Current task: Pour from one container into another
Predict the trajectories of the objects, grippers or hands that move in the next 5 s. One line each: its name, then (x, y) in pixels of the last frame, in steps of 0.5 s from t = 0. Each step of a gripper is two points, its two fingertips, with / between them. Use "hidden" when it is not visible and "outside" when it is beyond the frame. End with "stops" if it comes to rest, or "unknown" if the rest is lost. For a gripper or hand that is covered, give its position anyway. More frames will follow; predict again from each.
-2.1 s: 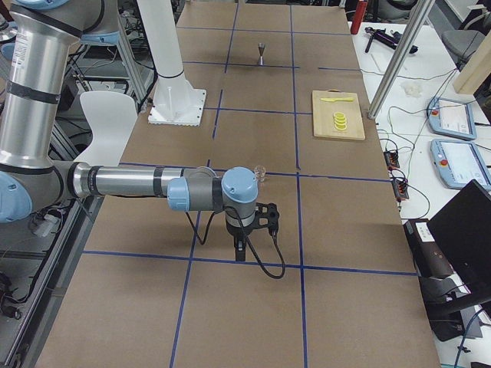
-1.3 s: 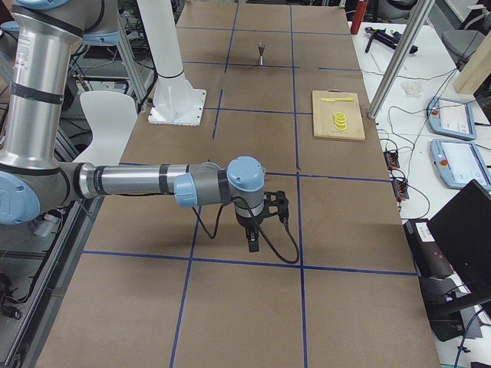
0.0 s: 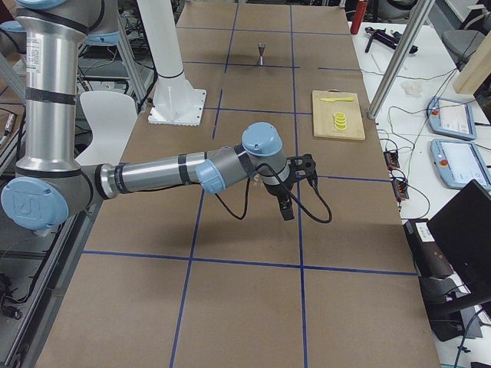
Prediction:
robot's left gripper: outside outside (293, 6)/(287, 11) (285, 24)/(280, 29) (275, 34)/(272, 40) (268, 39)/(265, 46) (264, 45)/(261, 52) (263, 51)/(260, 57) (263, 54)/(261, 60) stops

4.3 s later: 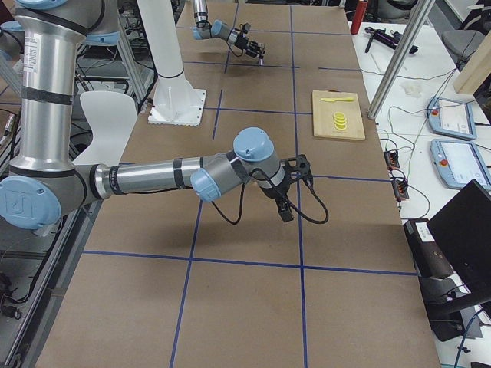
robot's left gripper: (264, 55)/(262, 60) (264, 55)/(263, 59) (264, 55)/(262, 59) (263, 56)/(262, 59) (263, 57)/(262, 59) (263, 56)/(262, 58) (263, 53)/(262, 55) (260, 52)/(258, 54) (259, 52)/(256, 54) (259, 56)/(255, 57) (266, 69)/(262, 70)

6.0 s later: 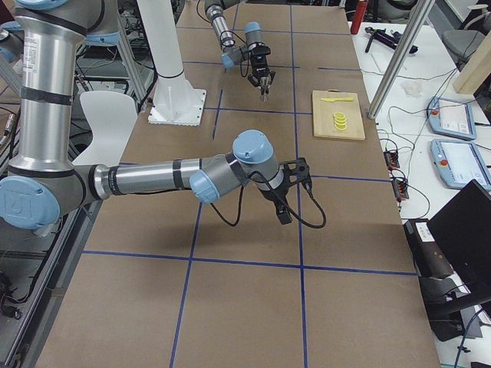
robot's right gripper: (283, 194)/(289, 219) (284, 192)/(289, 217) (288, 167)/(289, 191) (287, 148)/(285, 169) (276, 143)/(274, 161) (265, 150)/(263, 166) (263, 156)/(261, 171) (264, 161)/(262, 176) (264, 167)/(261, 181) (263, 170)/(261, 183) (263, 172)/(261, 184)

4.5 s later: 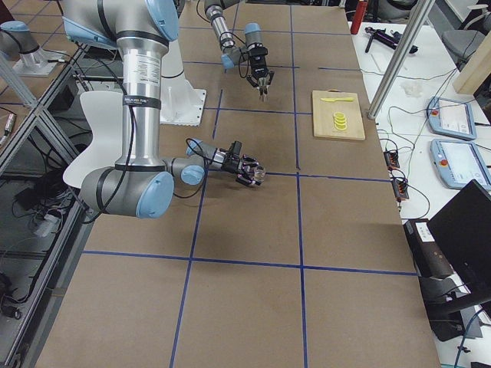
small clear glass cup: (259, 174) (259, 174) (259, 174) (260, 172) (262, 165) (263, 159) (267, 146) (270, 133) (272, 119) (273, 105) (272, 92)
robot's right gripper: (263, 170)/(261, 183) (263, 172)/(261, 184) (263, 174)/(261, 184) (263, 175)/(262, 182) (264, 169)/(263, 177) (266, 158)/(265, 166) (270, 146)/(271, 153) (273, 127)/(275, 132) (275, 115)/(277, 120) (277, 102)/(279, 106) (275, 94)/(278, 96)

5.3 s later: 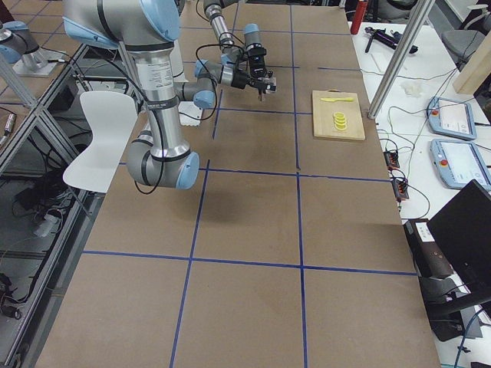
small clear glass cup: (270, 85) (269, 81) (267, 80) stops
robot's right gripper: (273, 88)/(275, 89) (271, 85)/(273, 84) (267, 84)/(270, 83) (265, 85)/(268, 83) (264, 84)/(266, 82) (264, 81)/(266, 79) stops

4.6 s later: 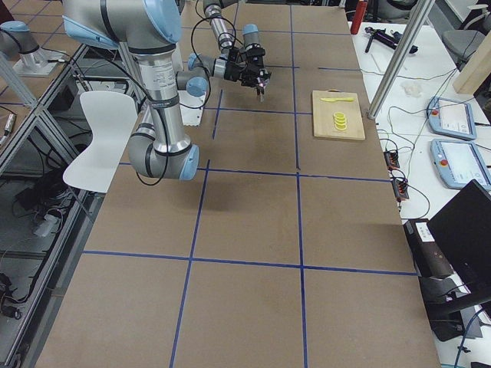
small clear glass cup: (263, 78) (264, 78) (264, 78) (264, 78) (264, 77) (264, 76) (265, 75) (265, 74) (267, 73) (273, 76) (279, 78)
robot's right gripper: (265, 83)/(268, 78) (266, 83)/(268, 77) (266, 83)/(269, 76) (266, 83)/(268, 76) (266, 83)/(268, 76) (266, 81)/(269, 75) (266, 79)/(269, 73) (267, 77)/(270, 72) (268, 78)/(272, 75) (276, 82)/(279, 81) (282, 83)/(285, 82)

